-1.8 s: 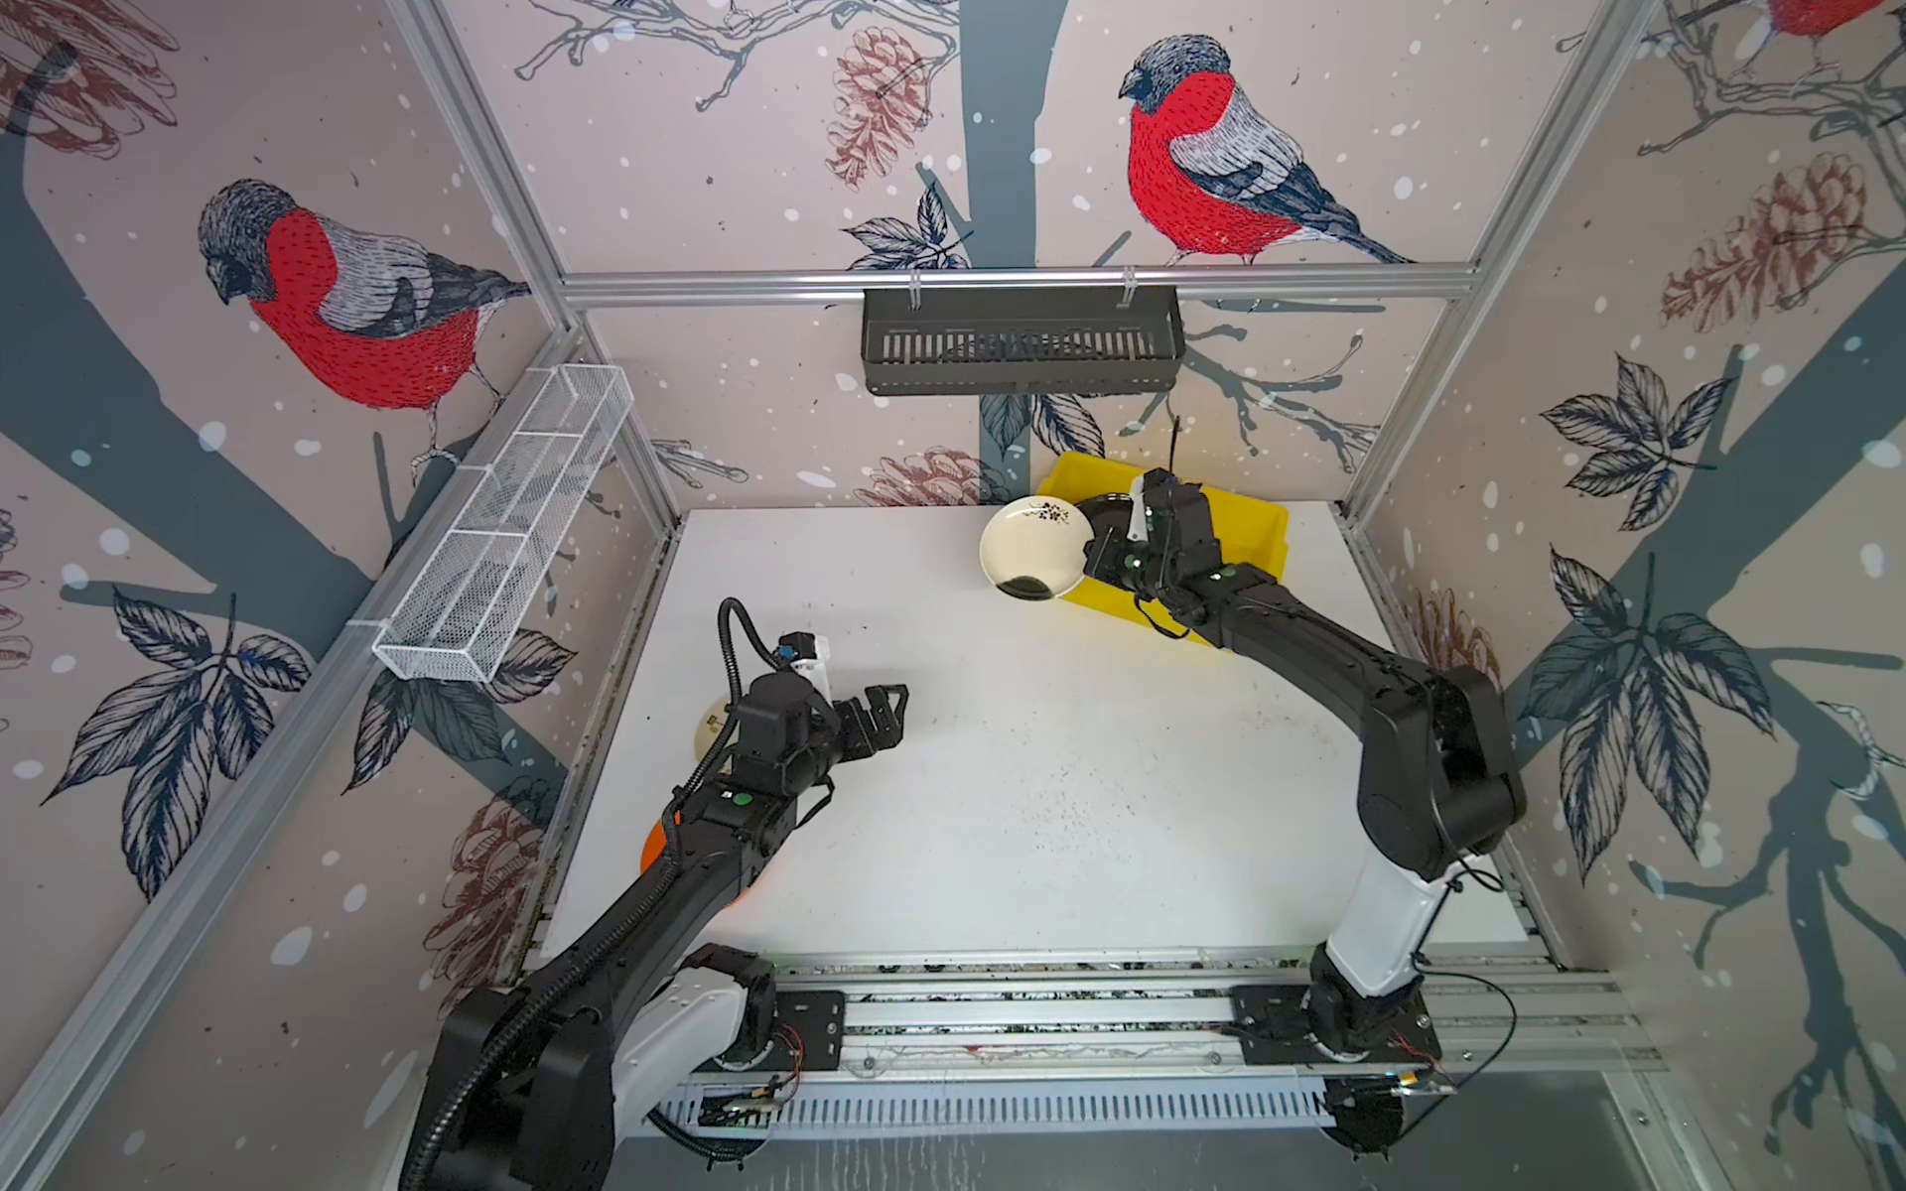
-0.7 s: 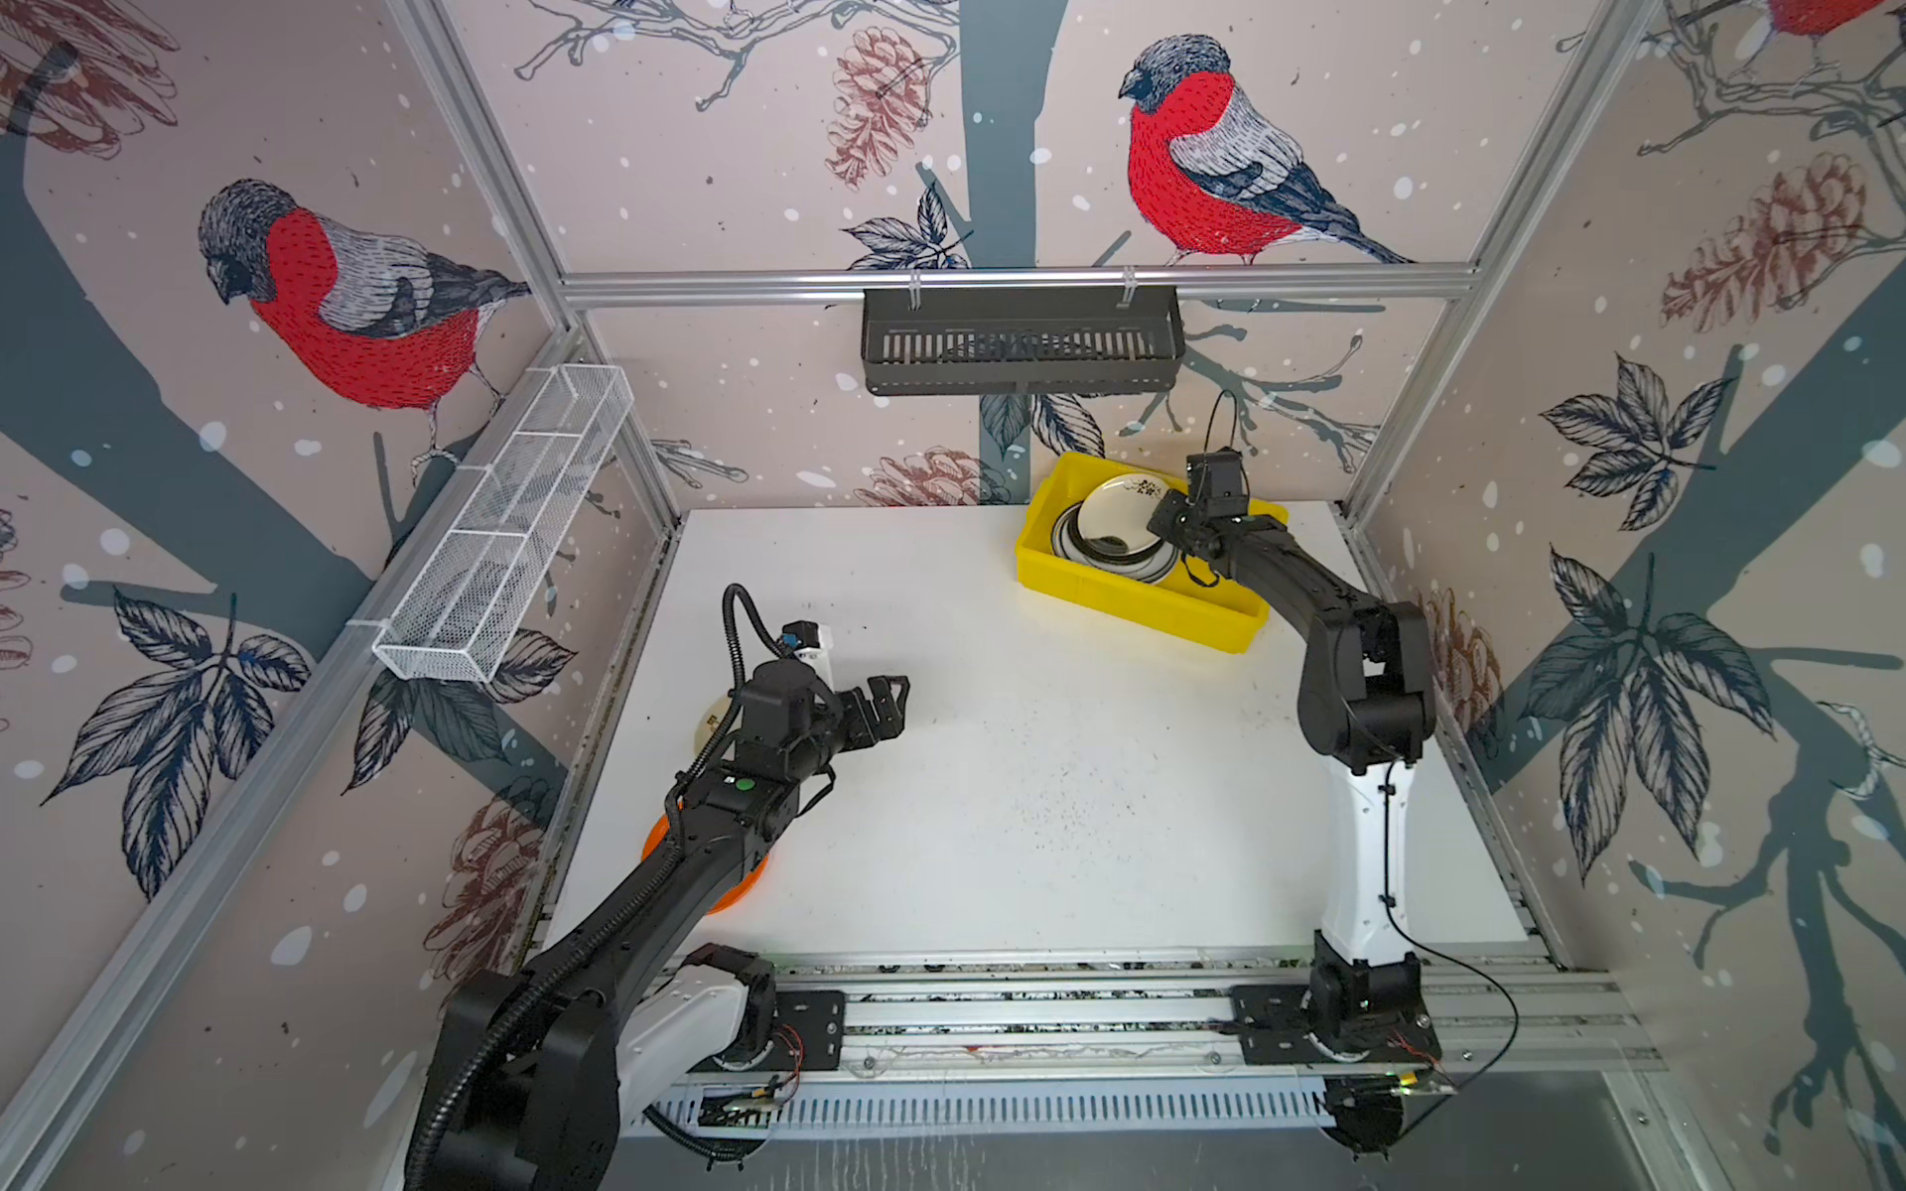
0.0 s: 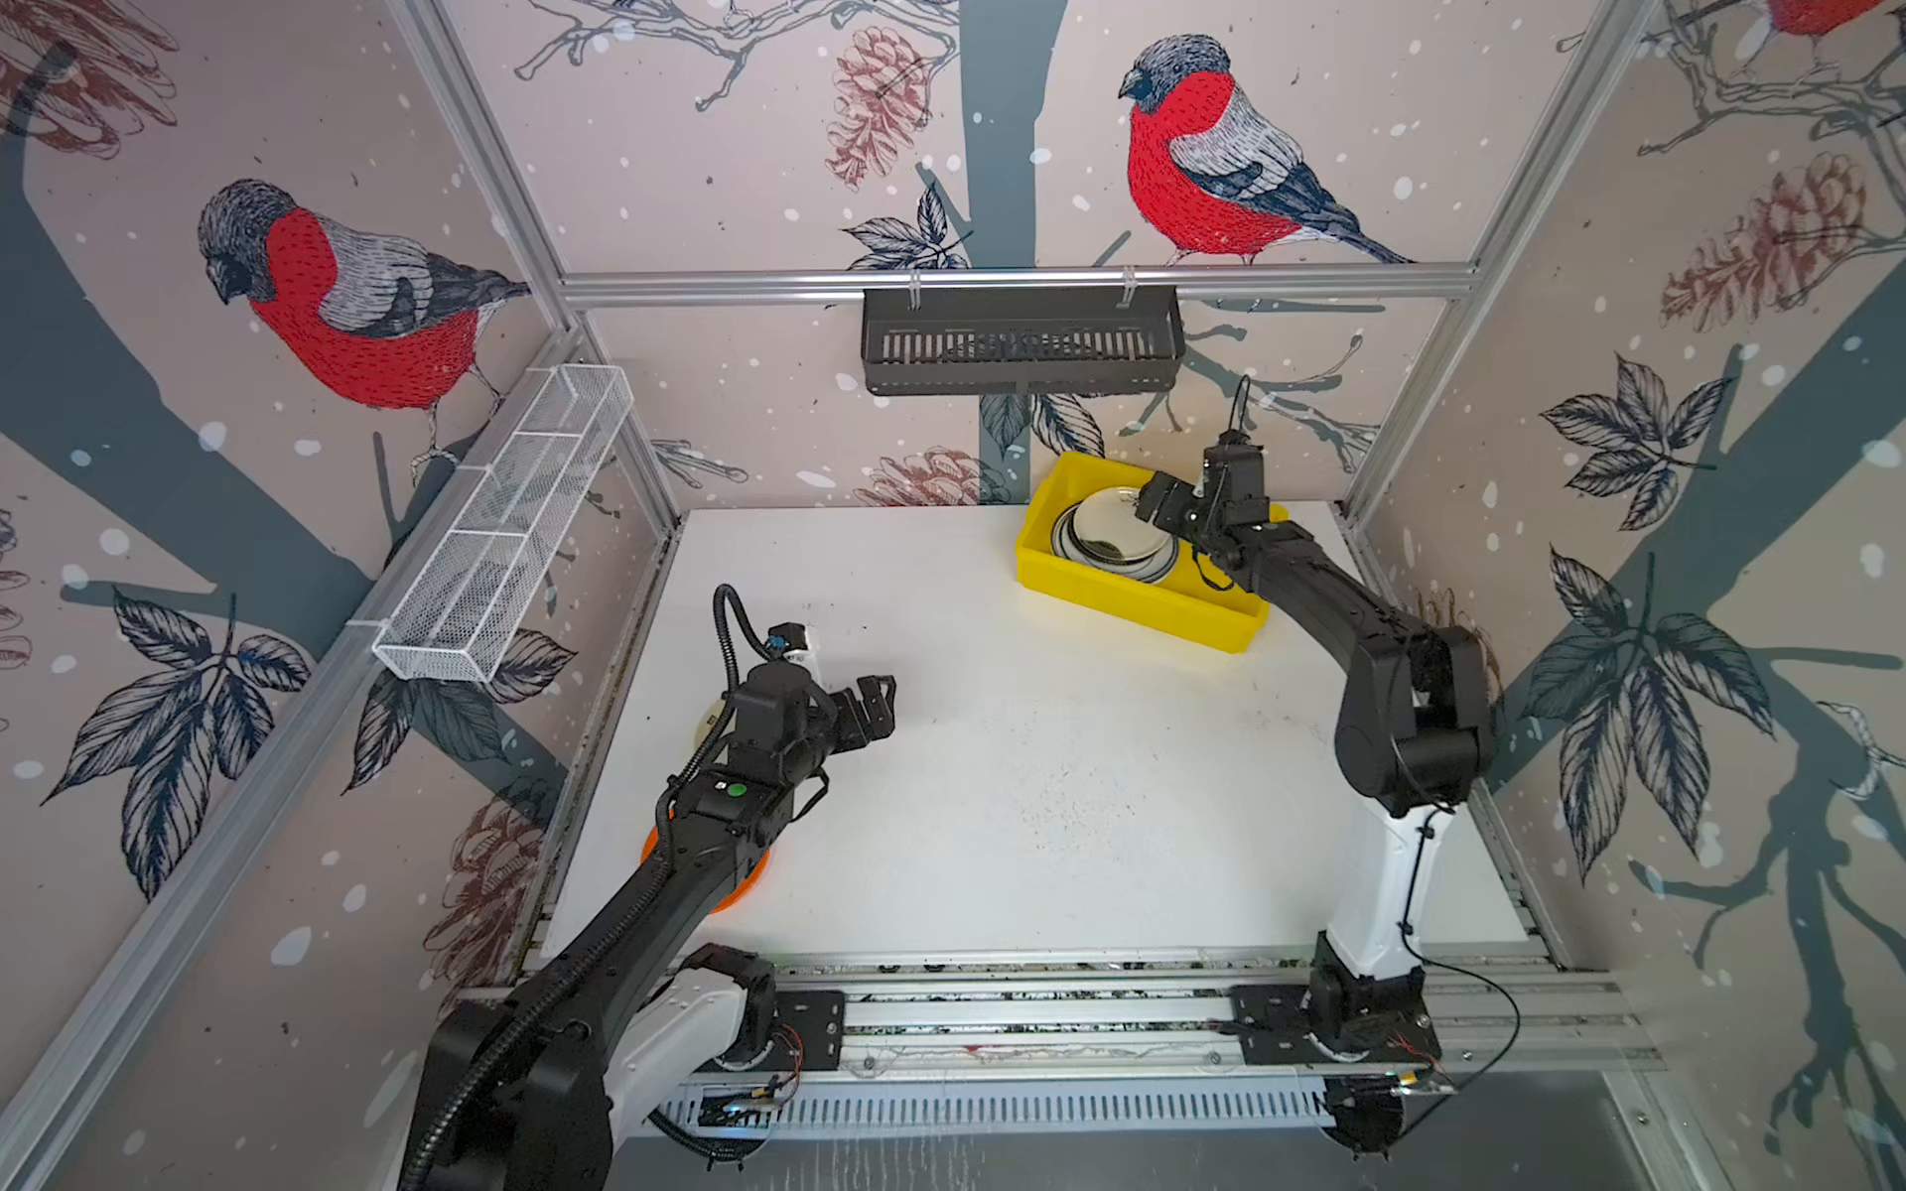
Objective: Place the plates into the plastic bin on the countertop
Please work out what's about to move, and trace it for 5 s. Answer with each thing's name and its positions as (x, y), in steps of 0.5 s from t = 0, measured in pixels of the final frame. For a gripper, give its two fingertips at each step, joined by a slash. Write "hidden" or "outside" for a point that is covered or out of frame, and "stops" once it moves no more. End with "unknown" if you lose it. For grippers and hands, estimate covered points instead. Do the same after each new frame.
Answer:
beige patterned plate: (750, 732) (750, 732) (750, 732) (750, 732) (750, 732) (750, 732) (750, 732) (753, 732) (762, 729) (798, 713) (829, 699)
robot's left gripper: (828, 697)/(892, 682) (785, 719)/(853, 693) (751, 744)/(814, 703) (709, 752)/(771, 703) (657, 703)/(722, 670) (697, 729)/(750, 710) (682, 746)/(727, 726) (696, 735)/(728, 719) (716, 722)/(735, 713) (742, 724)/(752, 719) (779, 706)/(782, 705)
robot's right gripper: (1140, 492)/(1195, 516) (1024, 577)/(1074, 584) (926, 654)/(957, 657) (912, 643)/(944, 644) (948, 594)/(980, 587) (972, 588)/(1002, 579) (976, 590)/(1006, 578) (978, 592)/(1007, 580) (981, 588)/(1011, 577) (993, 583)/(1025, 576) (1011, 577)/(1048, 575)

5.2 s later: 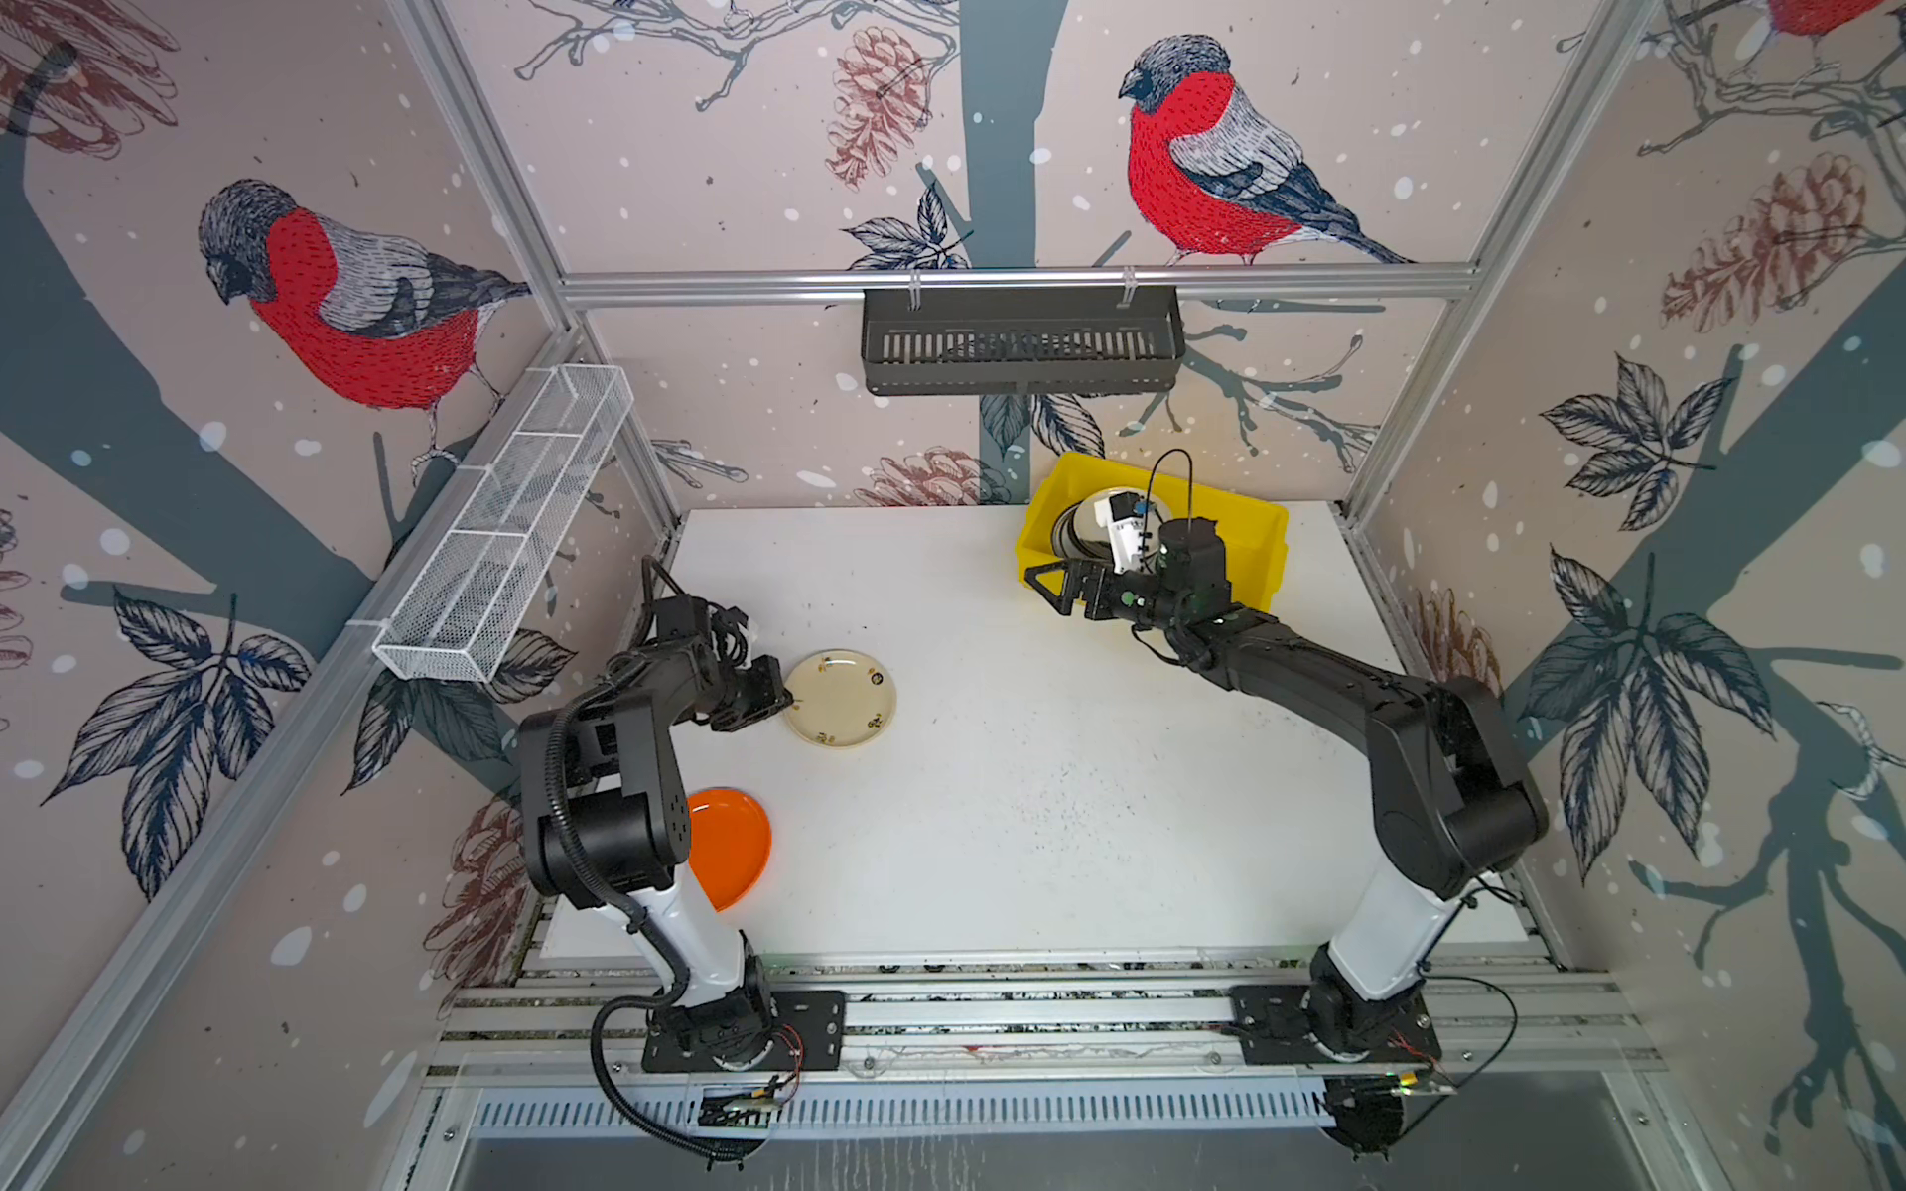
beige patterned plate: (837, 697) (884, 644) (1013, 551) (1091, 506) (1102, 510) (1106, 519) (1111, 527) (1106, 528) (1097, 530) (1106, 547) (1087, 573)
yellow plastic bin: (1153, 551) (1153, 551) (1153, 551) (1153, 551) (1153, 551) (1153, 551) (1153, 551) (1153, 551) (1149, 559) (1140, 588) (1111, 621)
robot's left gripper: (788, 701)/(792, 700) (832, 649)/(835, 648) (961, 555)/(963, 554) (1048, 512)/(1051, 511) (1055, 514)/(1058, 512) (1055, 518)/(1058, 517) (1032, 514)/(1085, 502) (953, 535)/(1011, 520) (916, 576)/(976, 563) (896, 587)/(959, 576) (835, 609)/(901, 589)
robot's right gripper: (1026, 574)/(1066, 574) (1075, 557)/(1133, 561) (1152, 583)/(1220, 598) (1168, 595)/(1238, 611) (1180, 601)/(1251, 615) (1185, 600)/(1255, 616) (1174, 608)/(1245, 618) (1128, 577)/(1194, 564) (1125, 611)/(1161, 595) (1098, 641)/(1111, 633) (1039, 676)/(1052, 666)

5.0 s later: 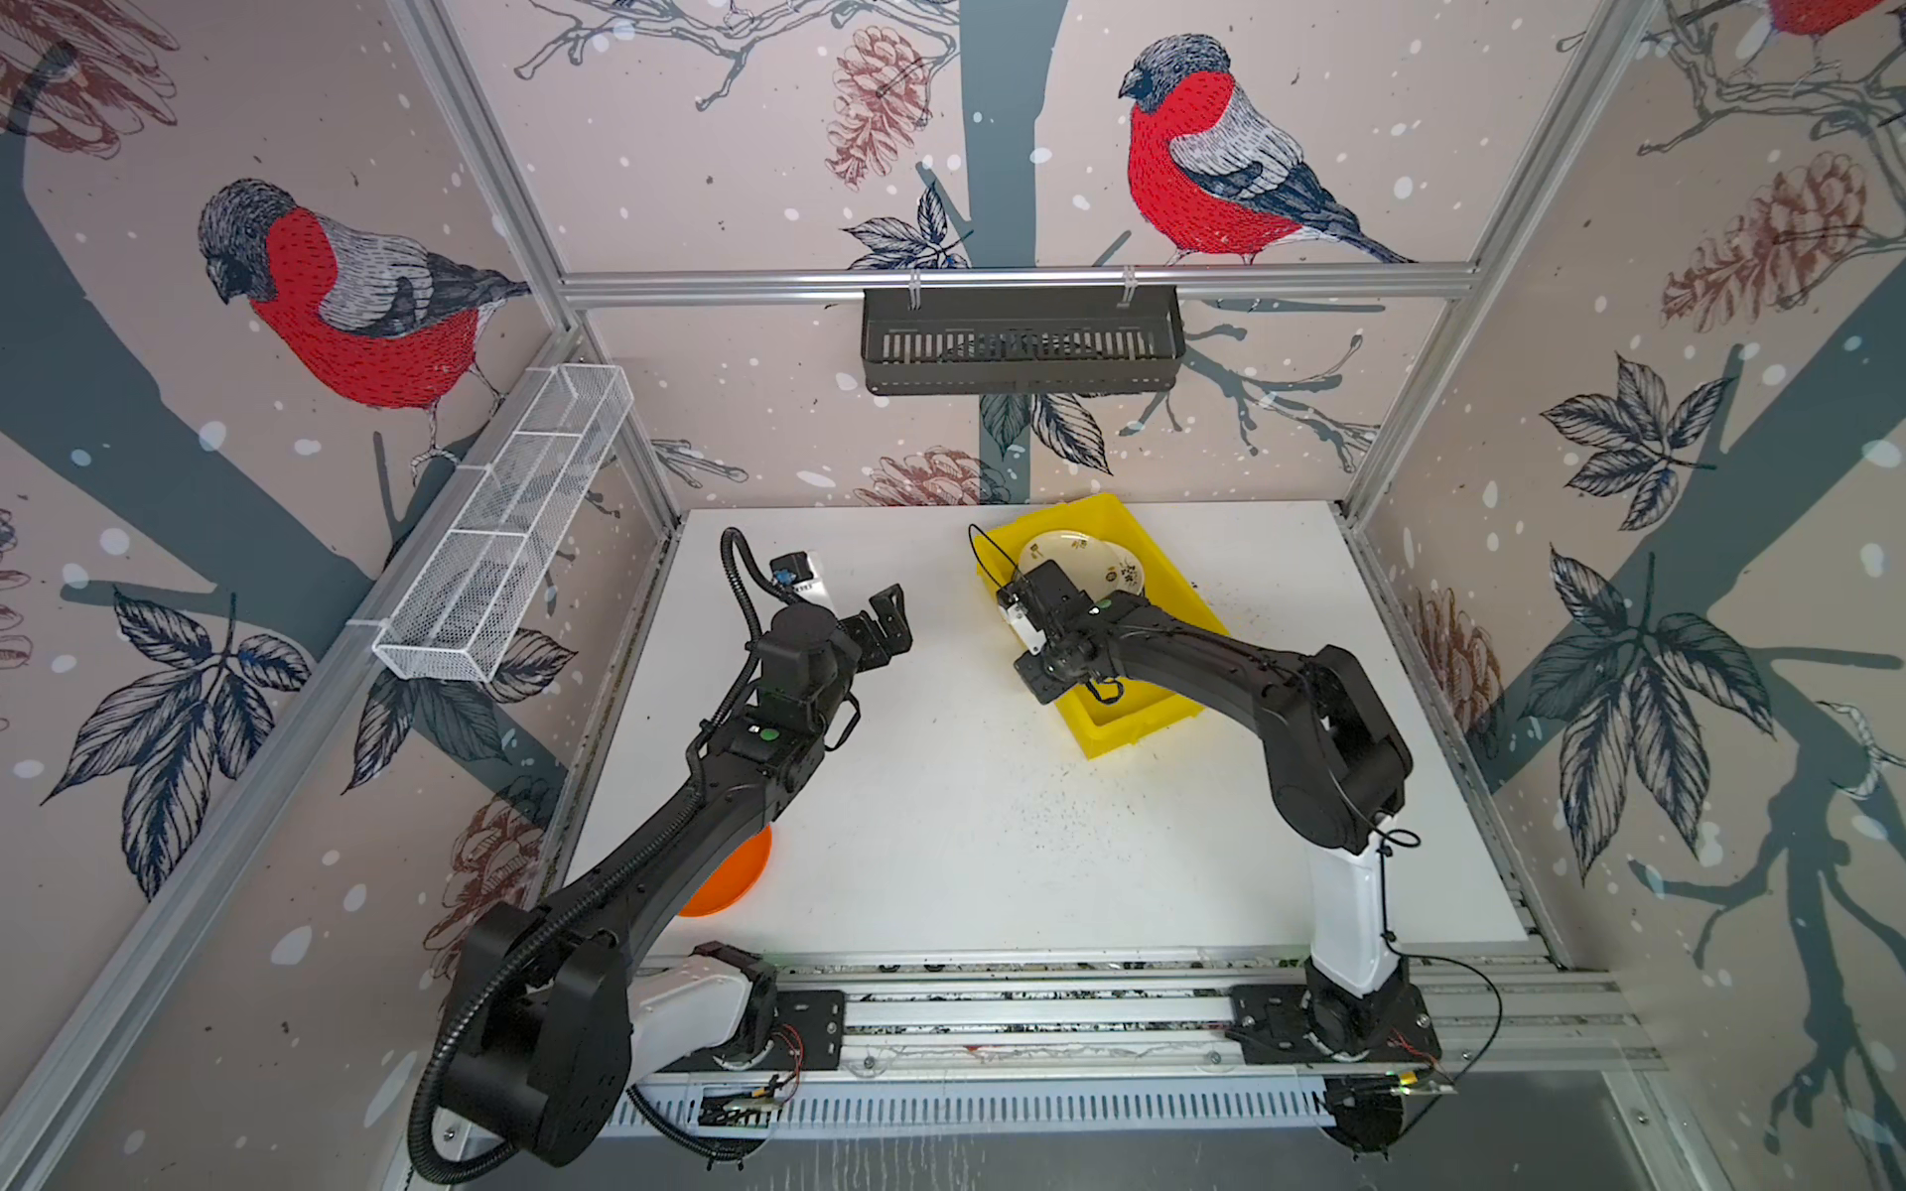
robot's left gripper: (832, 610)/(898, 590) (792, 637)/(856, 608) (766, 664)/(830, 628) (676, 743)/(740, 691) (663, 781)/(725, 725) (704, 752)/(772, 710) (723, 764)/(792, 741) (754, 819)/(802, 800) (765, 829)/(799, 813) (760, 831)/(794, 816) (746, 835)/(784, 816)
robot's right gripper: (1035, 677)/(1048, 668) (998, 658)/(1034, 634) (1002, 653)/(1052, 627) (1009, 652)/(1055, 629) (1009, 652)/(1052, 631) (1020, 645)/(1063, 626) (1021, 643)/(1065, 625) stops

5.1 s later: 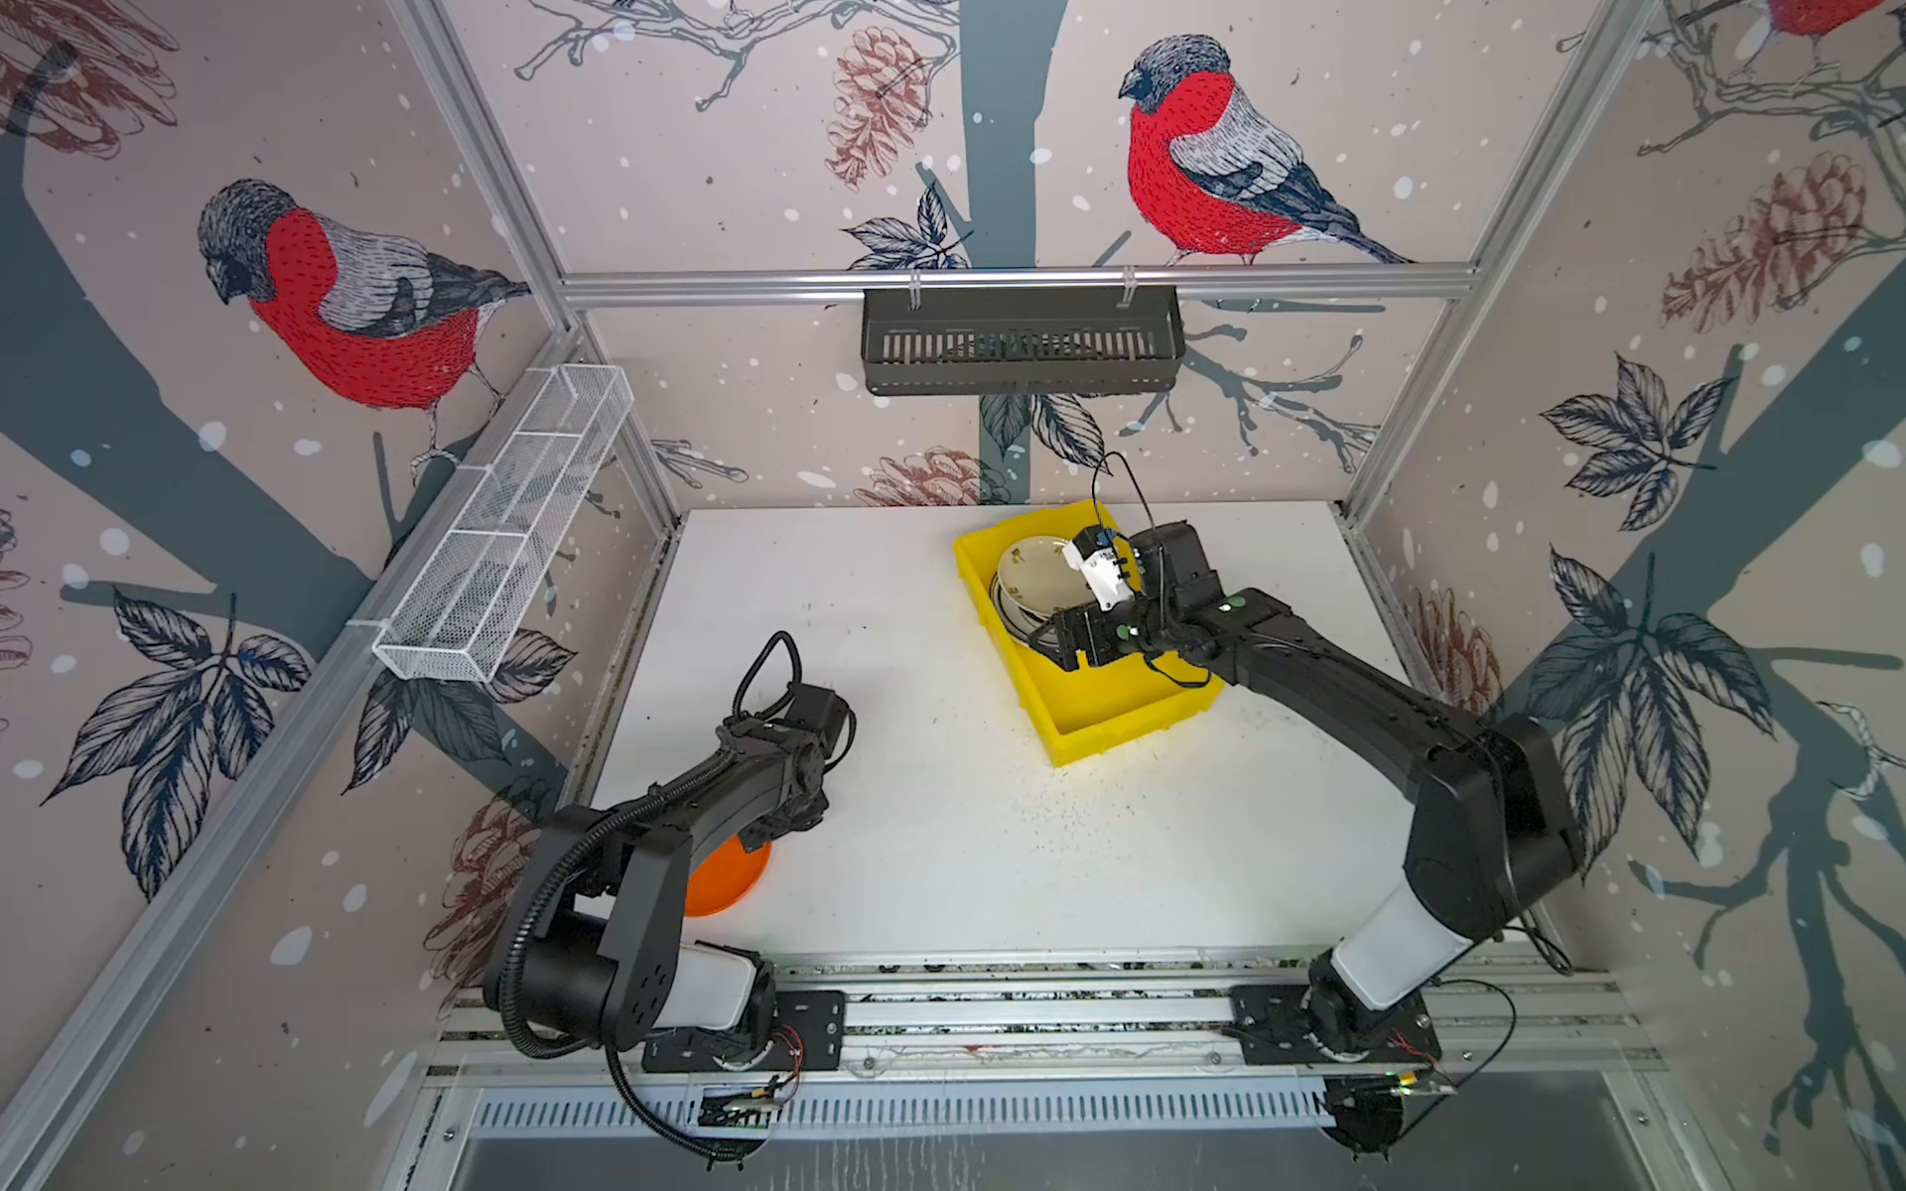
orange plate: (706, 852) (731, 834) (796, 786) (834, 755) (834, 753) (834, 753) (834, 753) (835, 752) (838, 746) (845, 740) (853, 734)
robot's left gripper: (747, 832)/(784, 813) (771, 813)/(803, 795) (839, 763)/(870, 750) (879, 748)/(908, 736) (813, 742)/(835, 727) (761, 782)/(774, 768) (768, 786)/(782, 772) (782, 792)/(796, 777) (787, 779)/(794, 770) (796, 760)/(799, 757) (803, 756)/(806, 754)

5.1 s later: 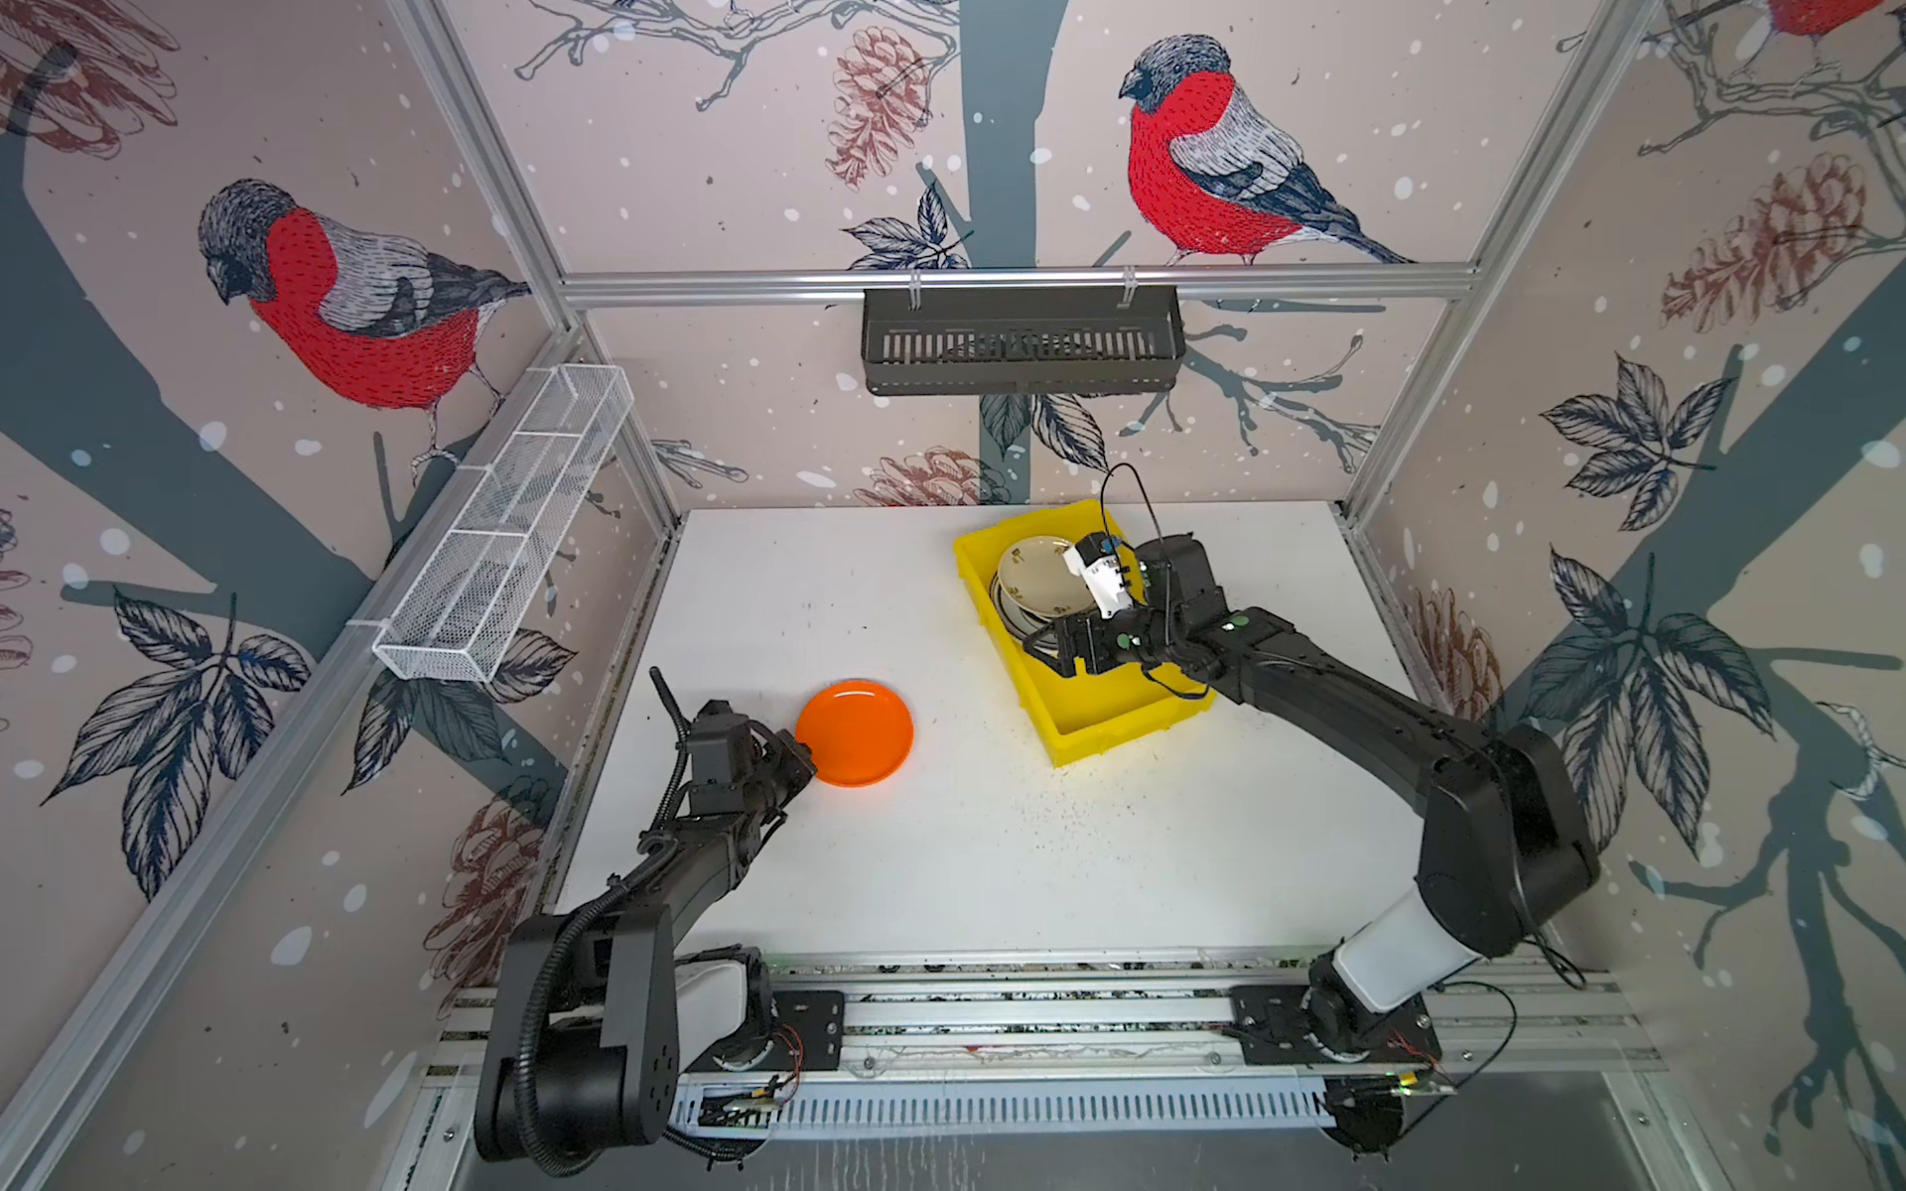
orange plate: (855, 732) (873, 673) (936, 618) (986, 593) (1010, 578) (1032, 556) (1044, 543) (1049, 560) (1057, 577) stops
robot's left gripper: (804, 752)/(807, 749) (811, 695)/(813, 693) (871, 631)/(874, 629) (951, 592)/(953, 590) (973, 592)/(975, 591) (962, 590)/(1006, 569) (912, 579)/(967, 563) (886, 579)/(946, 565) (842, 593)/(902, 576) (758, 663)/(830, 653) (718, 678)/(790, 662)
robot's right gripper: (1025, 644)/(1069, 630) (1022, 642)/(1062, 630) (1015, 636)/(1048, 627) (1027, 616)/(1046, 614) (1057, 601)/(1059, 601) (1074, 577)/(1077, 578) (1078, 557)/(1081, 559) (1075, 576)/(1094, 585) (1097, 560)/(1142, 579) (1223, 592)/(1301, 613) (1310, 659)/(1390, 698)

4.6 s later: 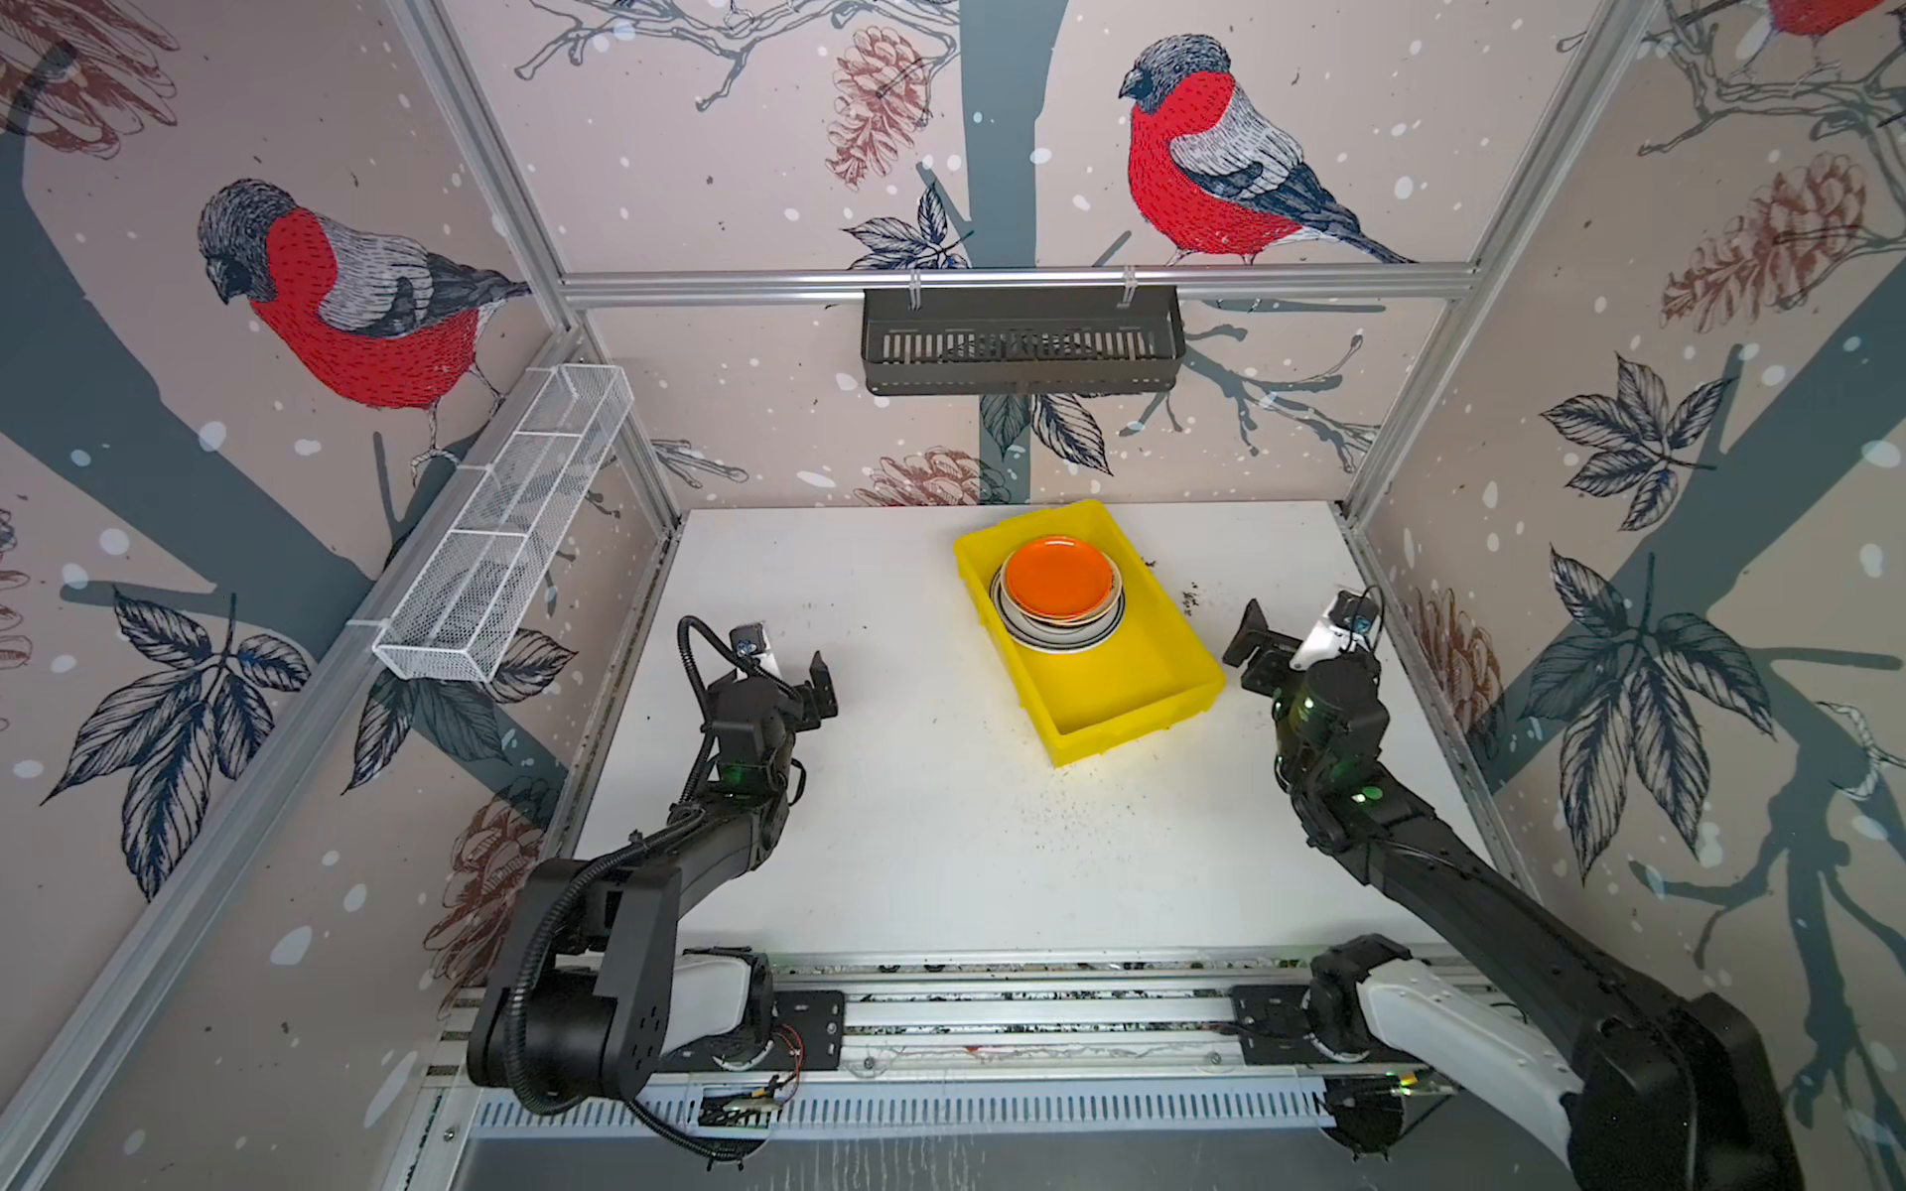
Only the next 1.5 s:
robot's left gripper: (746, 668)/(818, 657) (710, 690)/(783, 672) (730, 678)/(801, 669) (733, 675)/(804, 668)
robot's right gripper: (1253, 604)/(1334, 629) (1313, 670)/(1391, 711) (1325, 660)/(1399, 700) (1287, 653)/(1364, 681)

